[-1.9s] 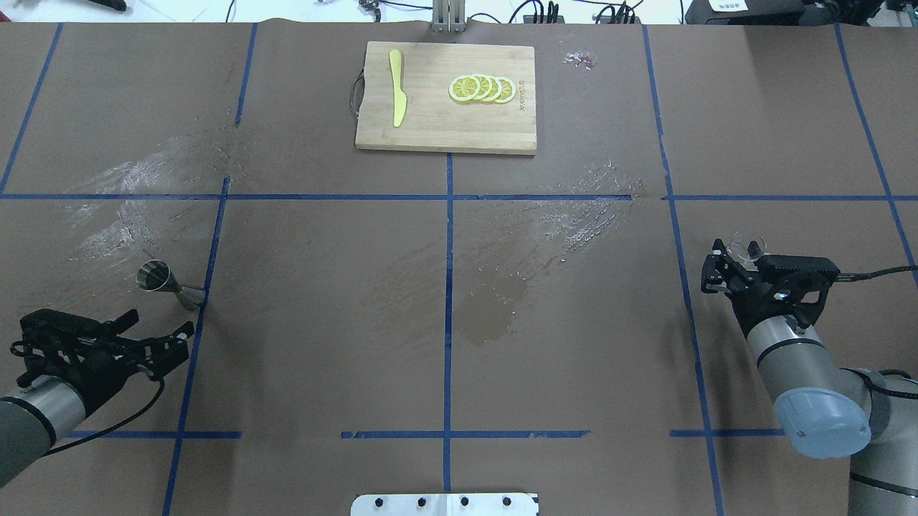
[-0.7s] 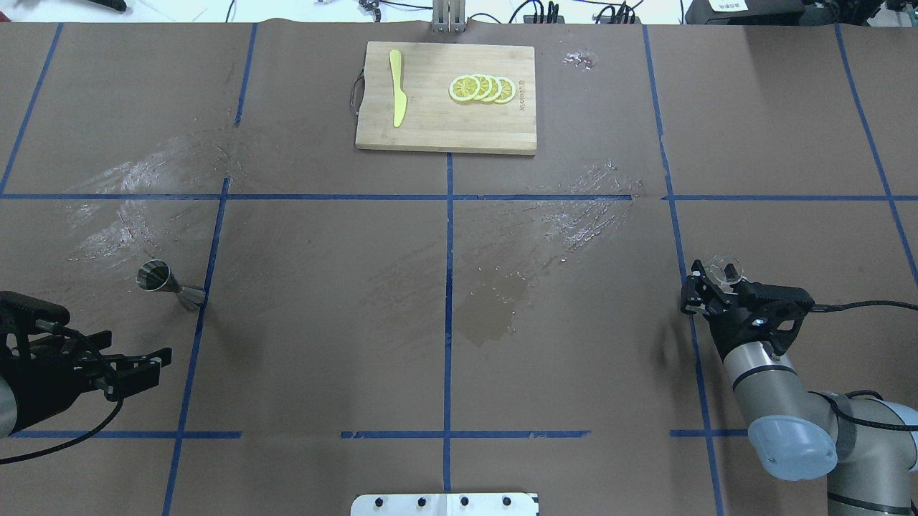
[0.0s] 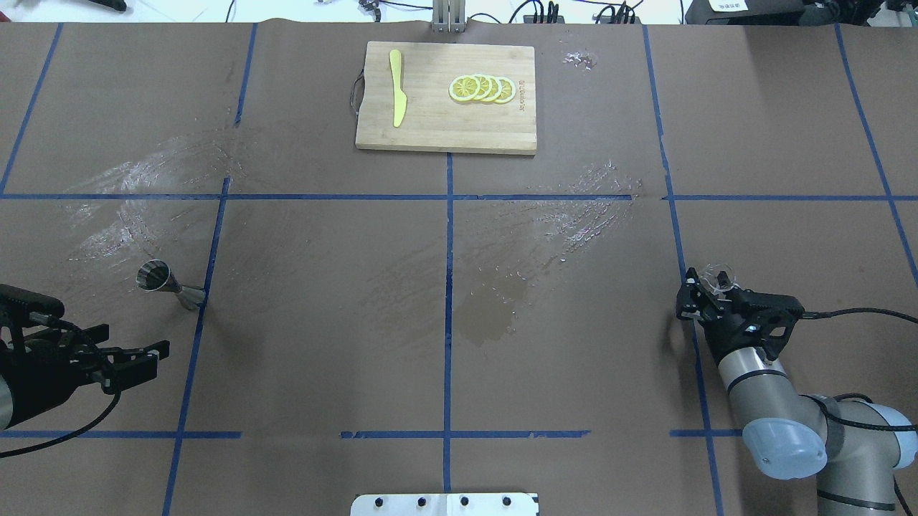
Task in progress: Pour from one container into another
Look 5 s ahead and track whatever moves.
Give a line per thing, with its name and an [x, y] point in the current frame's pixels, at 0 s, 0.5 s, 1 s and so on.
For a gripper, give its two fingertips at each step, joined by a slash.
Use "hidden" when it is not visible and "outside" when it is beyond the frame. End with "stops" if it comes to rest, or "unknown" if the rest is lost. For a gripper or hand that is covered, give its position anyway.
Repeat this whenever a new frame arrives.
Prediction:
robot's left gripper: [110, 333]/[166, 348] [109, 329]/[165, 345] [111, 330]/[167, 346] [111, 330]/[167, 346] [116, 331]/[171, 347] [117, 332]/[172, 347] [109, 322]/[163, 338] [48, 282]/[101, 306] outside/[31, 242] outside outside
robot's right gripper: [689, 270]/[716, 272] [688, 269]/[718, 272] [680, 271]/[731, 276] [679, 271]/[730, 275] [689, 272]/[741, 277] [692, 297]/[745, 299] [713, 350]/[768, 348] [723, 379]/[784, 376] [728, 351]/[799, 349] [750, 278]/[826, 267] [844, 191]/[913, 171]

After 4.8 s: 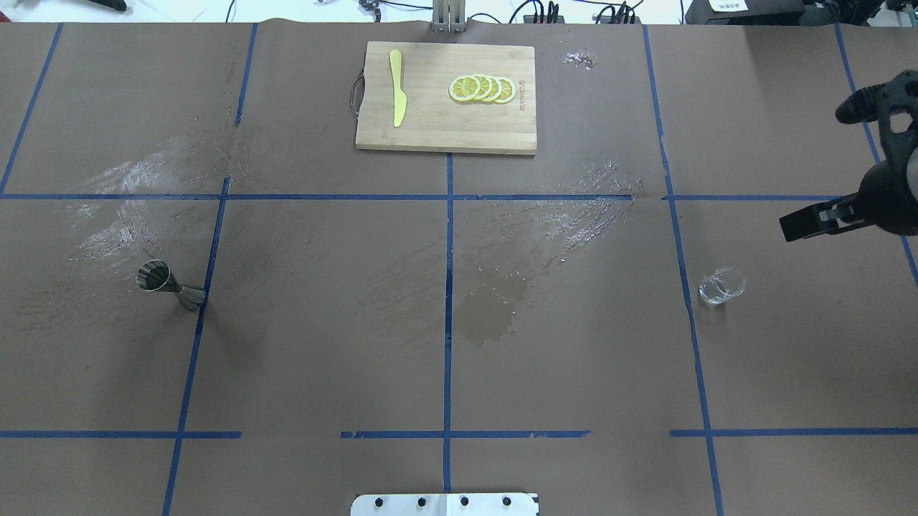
robot's right gripper: [791, 231]/[865, 213] [914, 172]/outside outside outside outside outside outside outside outside stops

